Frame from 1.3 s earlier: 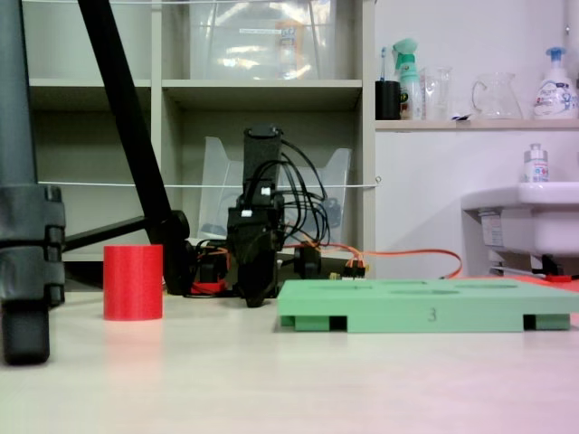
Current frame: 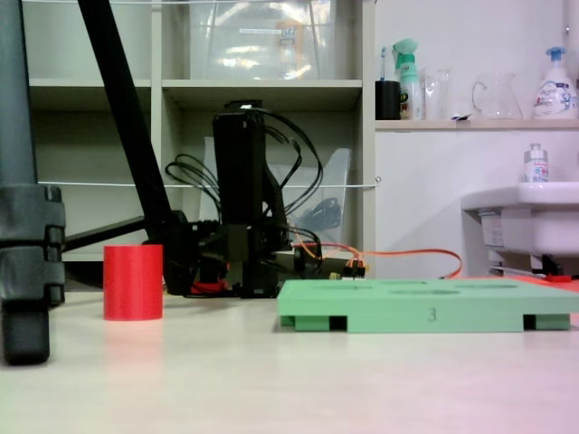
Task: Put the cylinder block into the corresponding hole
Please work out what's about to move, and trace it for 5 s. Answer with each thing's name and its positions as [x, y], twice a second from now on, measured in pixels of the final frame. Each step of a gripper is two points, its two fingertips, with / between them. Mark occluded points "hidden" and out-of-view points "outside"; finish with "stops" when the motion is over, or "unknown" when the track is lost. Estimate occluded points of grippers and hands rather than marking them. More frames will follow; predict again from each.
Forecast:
red cylinder block: [133, 282] [123, 282] [115, 282] [203, 252] [315, 214] [424, 213] [475, 241] [487, 260] [487, 270] [485, 279] [484, 280]
black robot gripper: [198, 247]/[187, 246] [151, 257]/[116, 259] [123, 258]/[76, 264] [195, 230]/[188, 233] [291, 196]/[336, 194] [402, 194]/[456, 190] [461, 222]/[506, 217] [475, 242]/[519, 238] [478, 214]/[506, 210] [480, 173]/[488, 171] [320, 154]/[326, 153]

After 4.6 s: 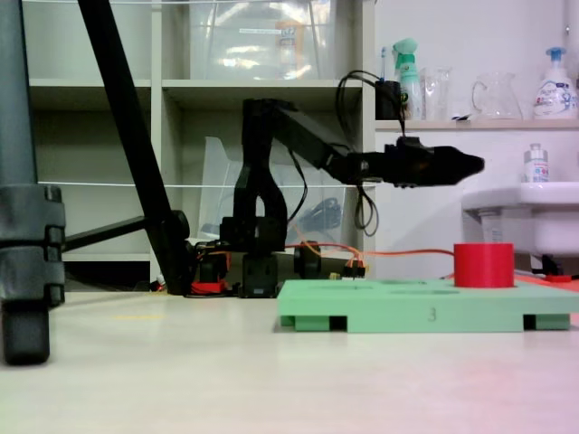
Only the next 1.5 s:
black robot gripper: [480, 165]/[484, 163] [280, 151]/[287, 151] [245, 277]/[252, 277] [250, 305]/[255, 305]

